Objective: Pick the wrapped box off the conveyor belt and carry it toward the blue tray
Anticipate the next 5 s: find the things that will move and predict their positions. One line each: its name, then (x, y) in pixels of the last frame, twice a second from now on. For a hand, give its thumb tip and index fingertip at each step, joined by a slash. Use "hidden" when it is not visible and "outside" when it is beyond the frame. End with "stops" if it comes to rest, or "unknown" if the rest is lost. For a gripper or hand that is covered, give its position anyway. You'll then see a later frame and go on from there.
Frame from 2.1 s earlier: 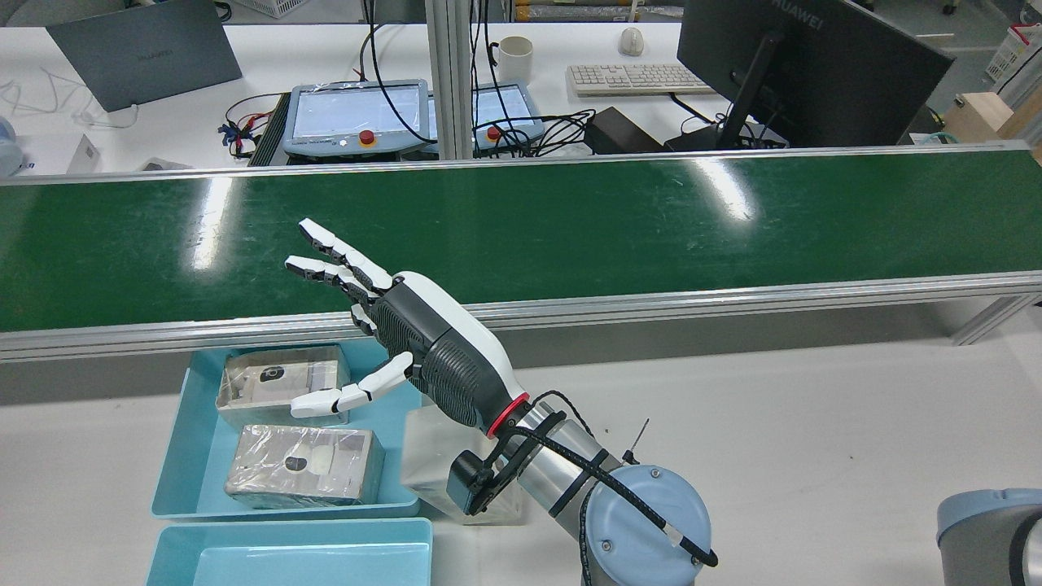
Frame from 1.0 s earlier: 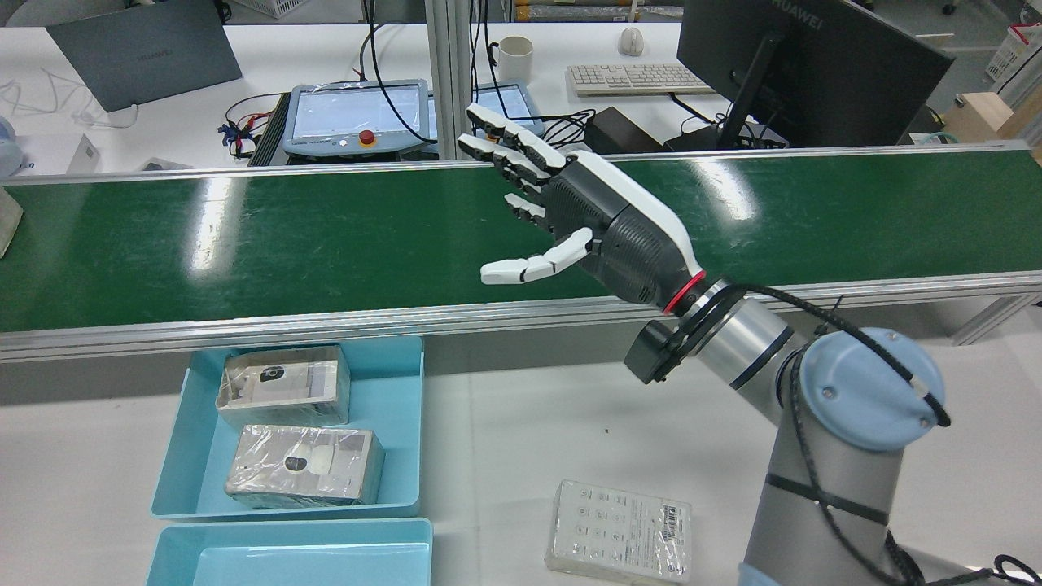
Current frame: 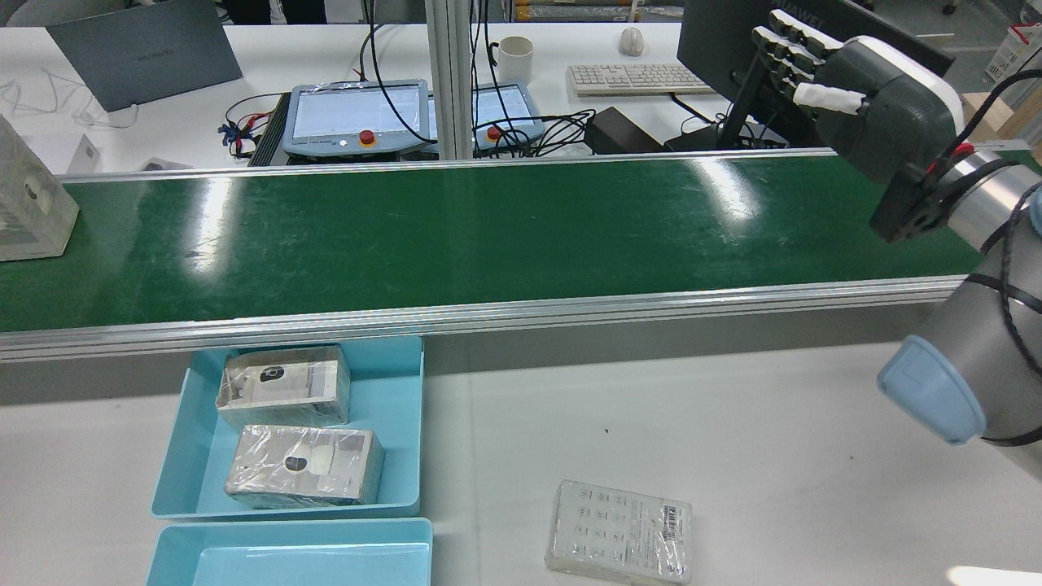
plastic-wrapped white box: (15, 189) (39, 186) (56, 186) (75, 184) (99, 182) (131, 180) (152, 179) (174, 178) (198, 177) (222, 176) (248, 174)
five-fingered robot hand: (795, 94)/(773, 13) (790, 78)/(775, 4) (792, 71)/(770, 0) (768, 101)/(761, 6) (743, 131)/(753, 11) (746, 117)/(759, 8) (746, 113)/(761, 9) (749, 108)/(764, 3) (753, 98)/(772, 0) (753, 88)/(776, 0) (723, 103)/(740, 0)
human hand on the left: outside outside outside outside outside (68, 55)/(63, 71) (68, 53)/(64, 68) (68, 50)/(65, 66) (69, 43)/(68, 59) (70, 34)/(72, 48) (70, 33)/(78, 46)
human hand on the right: outside outside outside outside outside outside (257, 20)/(272, 24) (246, 22)/(265, 29) (242, 23)/(262, 31) (240, 23)/(259, 32) (221, 21)/(234, 37)

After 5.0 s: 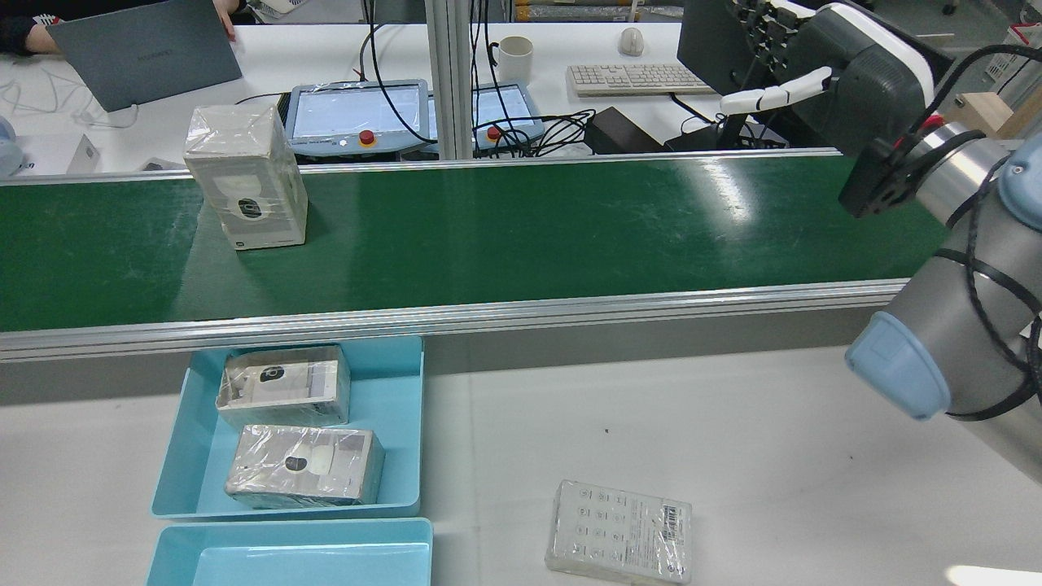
plastic-wrapped white box: (249, 174) (290, 173) (309, 172) (329, 171) (361, 169) (383, 168) (409, 168) (431, 167) (457, 166) (485, 166) (515, 165)
five-fingered robot hand: (721, 104)/(738, 0) (661, 109)/(676, 0) (641, 117)/(657, 5) (628, 126)/(644, 17) (611, 143)/(627, 29) (588, 164)/(601, 56) (564, 177)/(576, 71) (549, 184)/(559, 79) (533, 198)/(541, 95) (526, 209)/(535, 108) (525, 202)/(534, 105)
human hand on the right: (220, 21)/(233, 37) (226, 7)/(236, 13) stops

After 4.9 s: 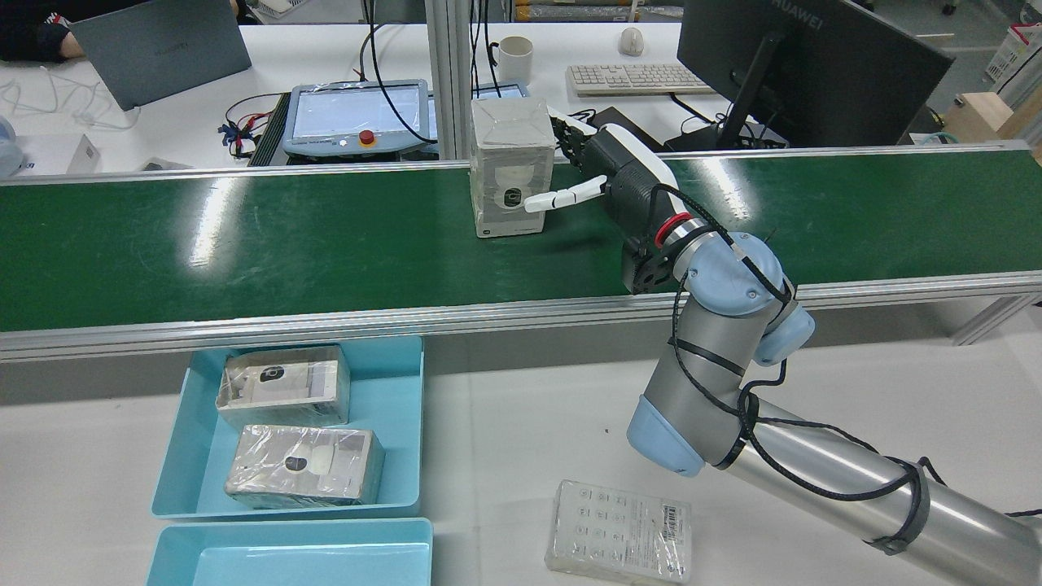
plastic-wrapped white box: (513, 164) (528, 168) (543, 172) (542, 181) (512, 213) (487, 250) (409, 375) (332, 501) (303, 563) (313, 576) (321, 584)
five-fingered robot hand: (524, 203)/(532, 104) (532, 193)/(541, 108) (540, 182)/(550, 111) (537, 176)/(546, 113) (503, 171)/(511, 120) (471, 212)/(478, 153) (392, 365)/(392, 279) (312, 518)/(305, 405) (272, 584)/(262, 434) (264, 584)/(253, 386) (257, 584)/(246, 345)

